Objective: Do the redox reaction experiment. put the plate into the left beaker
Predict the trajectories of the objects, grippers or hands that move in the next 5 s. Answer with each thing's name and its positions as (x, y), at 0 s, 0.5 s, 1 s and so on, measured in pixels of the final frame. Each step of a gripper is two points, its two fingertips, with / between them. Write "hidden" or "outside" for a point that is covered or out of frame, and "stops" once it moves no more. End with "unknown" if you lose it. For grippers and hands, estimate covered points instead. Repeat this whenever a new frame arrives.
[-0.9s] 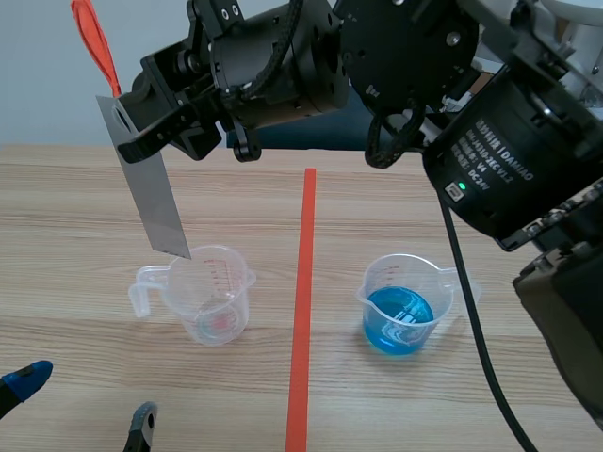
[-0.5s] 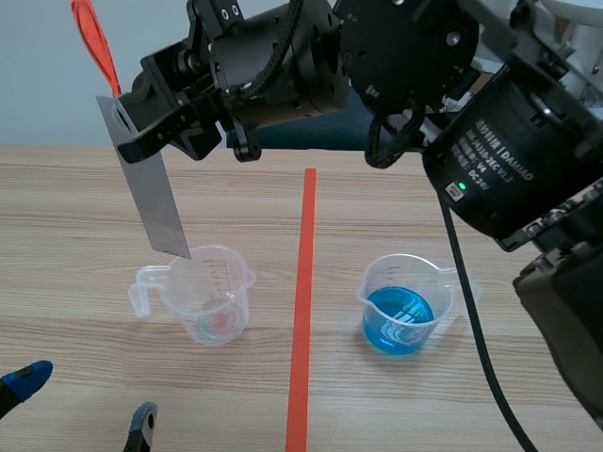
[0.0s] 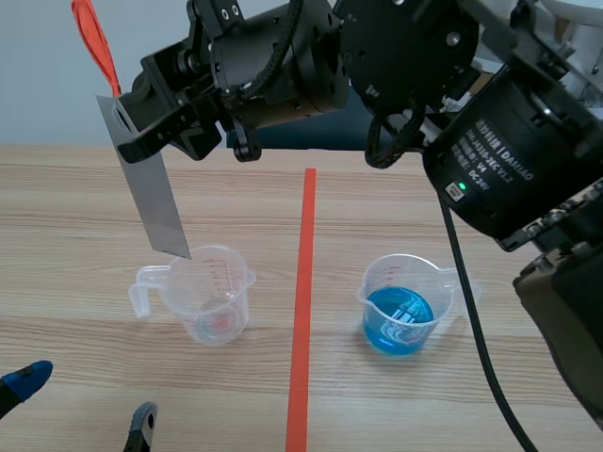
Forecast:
metal plate with red loop: (147, 179) (157, 184) (176, 193) (181, 200) (206, 232) (209, 249) (204, 261) (208, 262) (205, 267) (204, 272) (203, 274)
robot's right gripper: (130, 115)/(132, 114) (137, 117)/(138, 116) (161, 122)/(162, 121) (170, 144)/(171, 143) (206, 193)/(207, 192) (223, 203)/(224, 202) (202, 224)/(203, 224) (207, 227)/(208, 226) (200, 235)/(201, 234) (178, 262)/(231, 203) (176, 251)/(231, 193)

